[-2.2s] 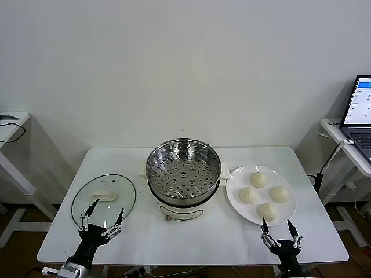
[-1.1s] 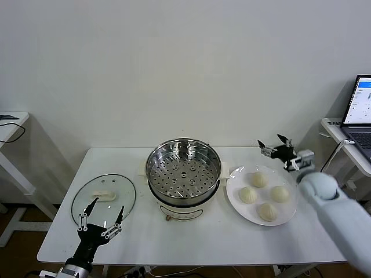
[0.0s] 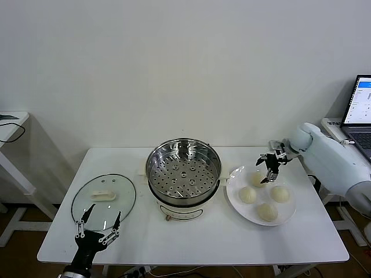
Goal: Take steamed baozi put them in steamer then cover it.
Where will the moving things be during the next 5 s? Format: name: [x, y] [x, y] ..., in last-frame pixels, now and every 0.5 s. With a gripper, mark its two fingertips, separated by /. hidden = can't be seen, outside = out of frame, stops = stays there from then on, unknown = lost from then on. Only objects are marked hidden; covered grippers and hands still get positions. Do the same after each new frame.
white baozi: [259, 180] [259, 180] [259, 179] [250, 164] [226, 138] [198, 144] [186, 155] [182, 158] stops
robot's right gripper: [260, 167]/[265, 185] [261, 171]/[267, 188] [259, 174]/[263, 186] [253, 155]/[258, 167] [213, 130]/[226, 139] [190, 147]/[206, 149] [180, 156]/[196, 157] [177, 154]/[197, 156] [205, 132]/[222, 146] [249, 161]/[258, 180] [254, 183]/[259, 201]

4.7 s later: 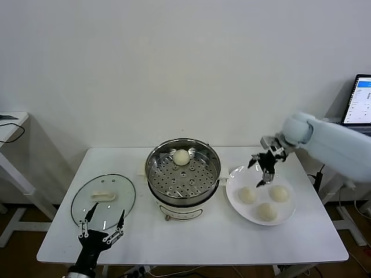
white baozi: [248, 195] [248, 195] [248, 194] [251, 182] [232, 151] [187, 158] [169, 169] [164, 174] stops
robot's right gripper: [254, 174]/[261, 193] [251, 185]/[256, 204] [249, 189]/[253, 203] [251, 170]/[257, 183] [225, 144]/[234, 158] [185, 153]/[192, 167] [167, 164]/[174, 178] [163, 165]/[171, 183] [193, 151]/[203, 169] [255, 162]/[266, 181] [267, 193]/[278, 212]

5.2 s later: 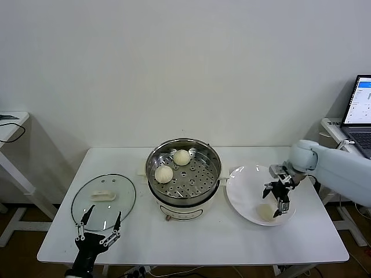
white baozi: [268, 212] [268, 210] [259, 188] [227, 160] [198, 168] [192, 183] [188, 188] stops
robot's right gripper: [267, 199]/[277, 218] [266, 206]/[274, 221] [263, 183]/[271, 197] [217, 150]/[232, 161] [189, 172]/[208, 174] [185, 189]/[203, 186] [179, 188]/[202, 184] [213, 147]/[233, 159] [274, 158]/[284, 176] [283, 180]/[290, 199] [280, 186]/[286, 203]

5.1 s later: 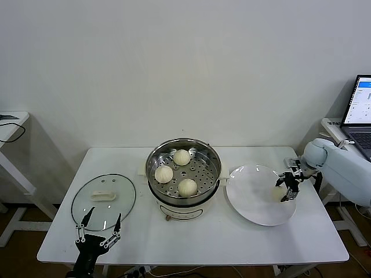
white baozi: [280, 194] [278, 183] [238, 151] [208, 155] [204, 165] [203, 169] stops
robot's left gripper: [92, 209]/[120, 215] [93, 208]/[121, 214] [96, 206]/[124, 213] [95, 206]/[123, 212] [94, 205]/[123, 211] [92, 204]/[121, 210] [89, 200]/[118, 206] [83, 187]/[111, 194] [82, 178]/[108, 187] [86, 184]/[102, 196] [94, 191]/[103, 203]
robot's right gripper: [280, 187]/[285, 202] [277, 178]/[282, 191] [237, 145]/[244, 159] [209, 150]/[216, 163] [205, 159]/[211, 172] [202, 161]/[210, 176] [199, 152]/[207, 171] [198, 112]/[191, 134] [255, 106]/[233, 115] [292, 155]/[269, 153] [292, 174]/[269, 170]

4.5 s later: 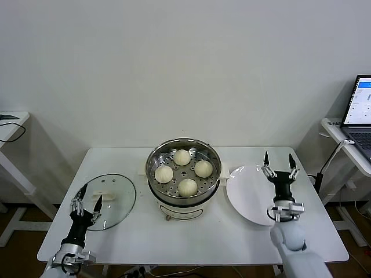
glass lid with cream handle: [104, 202] [104, 202] [104, 202] [104, 202] [104, 202] [104, 202] [99, 196] [97, 182] [130, 172] [163, 162] [181, 160]
robot's left gripper: [86, 184]/[102, 196] [94, 191]/[103, 203] [96, 187]/[102, 199] [97, 185]/[103, 197] [99, 181]/[105, 193] [99, 181]/[103, 190] [102, 185]/[102, 187] [82, 162]/[84, 164] [105, 129]/[107, 131] [160, 133]/[161, 135] [178, 140]/[179, 143]
robot's right gripper: [292, 155]/[269, 153] [292, 174]/[269, 170] [289, 178]/[266, 174] [289, 178]/[266, 174] [289, 177]/[266, 173] [289, 175]/[266, 171] [289, 171]/[266, 167] [289, 171]/[265, 167] [292, 173]/[269, 168] [295, 176]/[271, 171] [294, 175]/[270, 171]

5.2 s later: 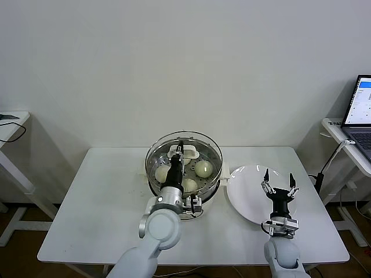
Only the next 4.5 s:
robot's left gripper: [181, 141]/[182, 144] [184, 145]/[184, 147] [184, 147]/[184, 149] [184, 148]/[184, 150] [183, 147]/[183, 152] [181, 142]/[182, 156] [170, 144]/[175, 161] [123, 140]/[143, 155] [103, 158]/[129, 166] [95, 163]/[121, 169]
robot's right gripper: [293, 175]/[270, 170] [291, 175]/[268, 171] [291, 176]/[268, 171] [290, 176]/[267, 172] [290, 176]/[267, 171] [290, 175]/[267, 171] [290, 173]/[267, 169] [289, 178]/[266, 173] [287, 187]/[264, 182] [284, 188]/[262, 183]

